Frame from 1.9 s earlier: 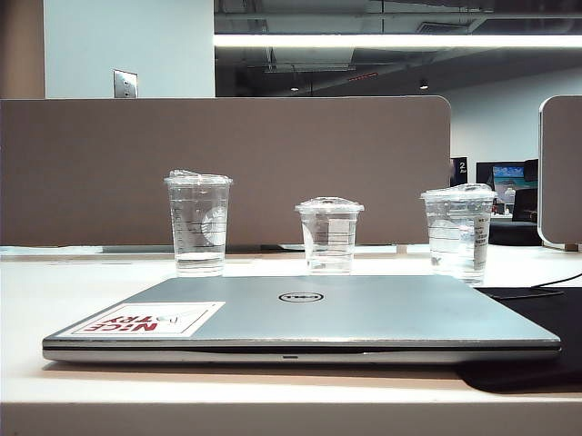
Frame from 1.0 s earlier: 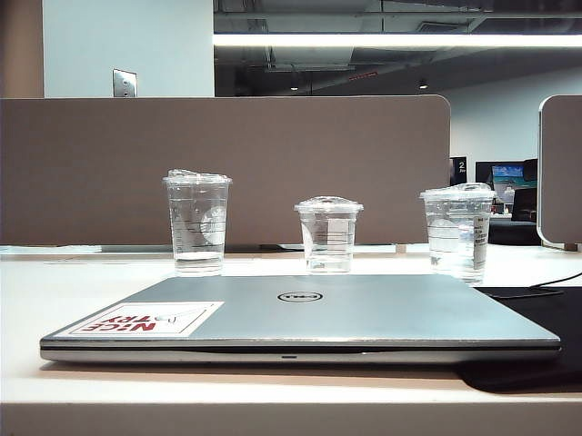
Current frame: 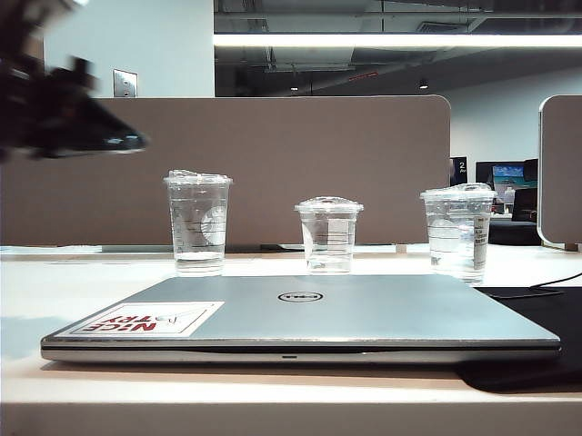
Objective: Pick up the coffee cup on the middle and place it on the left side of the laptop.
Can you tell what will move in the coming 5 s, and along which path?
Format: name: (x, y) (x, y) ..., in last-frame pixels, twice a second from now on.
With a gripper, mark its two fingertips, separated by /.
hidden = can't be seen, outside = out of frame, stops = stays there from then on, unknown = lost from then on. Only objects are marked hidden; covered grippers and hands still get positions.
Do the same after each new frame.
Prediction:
short clear plastic cup with lid: (328, 235) (328, 235) (328, 235) (328, 235) (328, 235) (328, 235) (328, 235) (329, 235) (336, 232) (320, 176) (246, 122)
robot's left gripper: (144, 137)/(147, 136) (236, 193)/(249, 189) (271, 222)/(306, 214) (292, 254)/(333, 249) (305, 264)/(348, 258) (310, 261)/(353, 256) (318, 261)/(362, 257) (320, 259)/(363, 254) (330, 256)/(359, 252) (318, 198)/(343, 191) (249, 151)/(275, 141)

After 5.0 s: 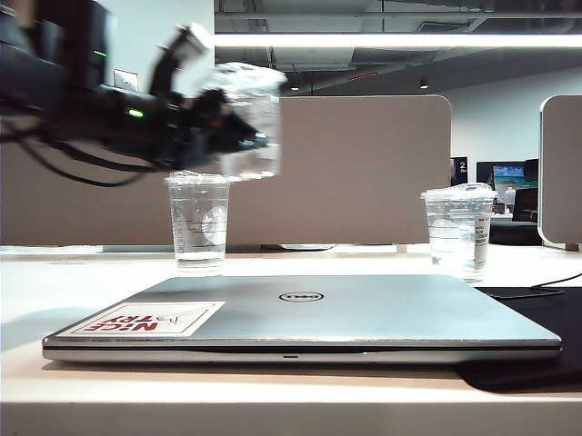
short clear plastic cup with lid: (245, 121) (112, 169) (84, 235) (84, 250) stops
robot's left gripper: (245, 150)/(271, 140) (75, 200)/(121, 198) (69, 266)/(113, 262) (66, 292)/(118, 289) (17, 291)/(84, 288) (52, 214)/(60, 212) (27, 123)/(30, 122) outside outside outside outside
robot's right gripper: outside outside (577, 197)/(577, 197) (573, 204)/(573, 204) (573, 204)/(573, 204) outside outside outside stops

